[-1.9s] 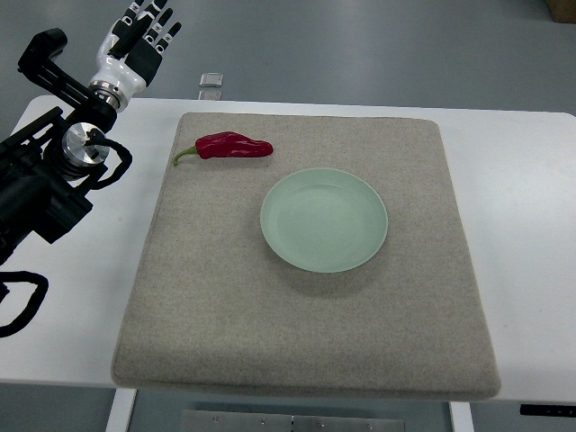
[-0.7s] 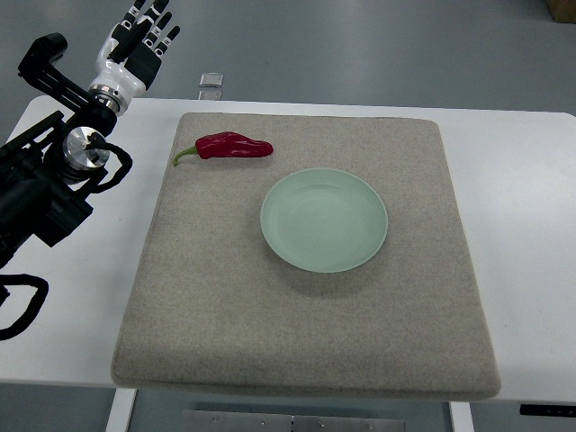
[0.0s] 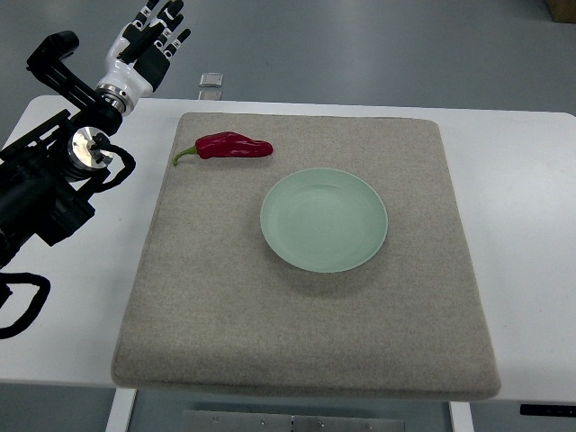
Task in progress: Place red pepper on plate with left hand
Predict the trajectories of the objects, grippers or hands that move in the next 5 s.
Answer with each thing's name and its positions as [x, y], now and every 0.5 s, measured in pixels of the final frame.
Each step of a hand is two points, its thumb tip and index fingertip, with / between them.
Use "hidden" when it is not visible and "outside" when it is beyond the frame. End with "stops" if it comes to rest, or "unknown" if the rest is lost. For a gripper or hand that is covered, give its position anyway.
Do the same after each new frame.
red pepper: [229, 146] [229, 146] [229, 146] [229, 146] [229, 146] [229, 146] [229, 146] [230, 148] [228, 159] [235, 157] [276, 146]
black and white robot hand: [180, 3]/[157, 0] [208, 29]/[181, 0] [216, 66]/[200, 23] [223, 102]/[220, 45] [221, 132]/[228, 71] [214, 158]/[231, 100] [219, 173]/[241, 117] [228, 172]/[247, 132] [232, 163]/[244, 148] [240, 160]/[250, 146] [277, 151]/[289, 135]

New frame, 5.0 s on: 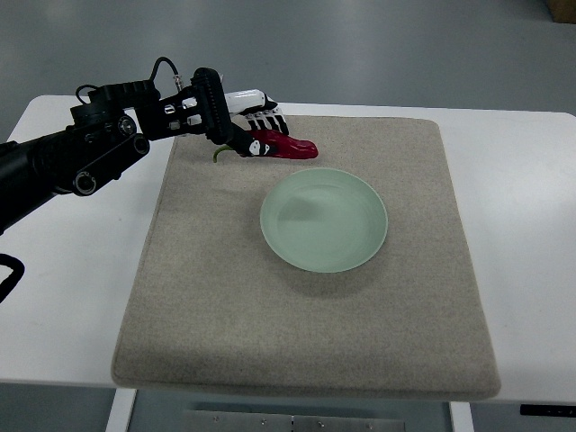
red pepper: [275, 146] [318, 167] [339, 194] [334, 204] [332, 210] stops
black and white robot hand: [275, 150]/[288, 134] [319, 171]/[334, 155] [338, 200]/[356, 184] [336, 215]/[363, 185] [316, 207]/[343, 166] [271, 169]/[285, 119] [234, 124]/[232, 69] [210, 65]/[184, 23] [189, 36]/[158, 16] [185, 35]/[156, 24] [185, 42]/[159, 30]

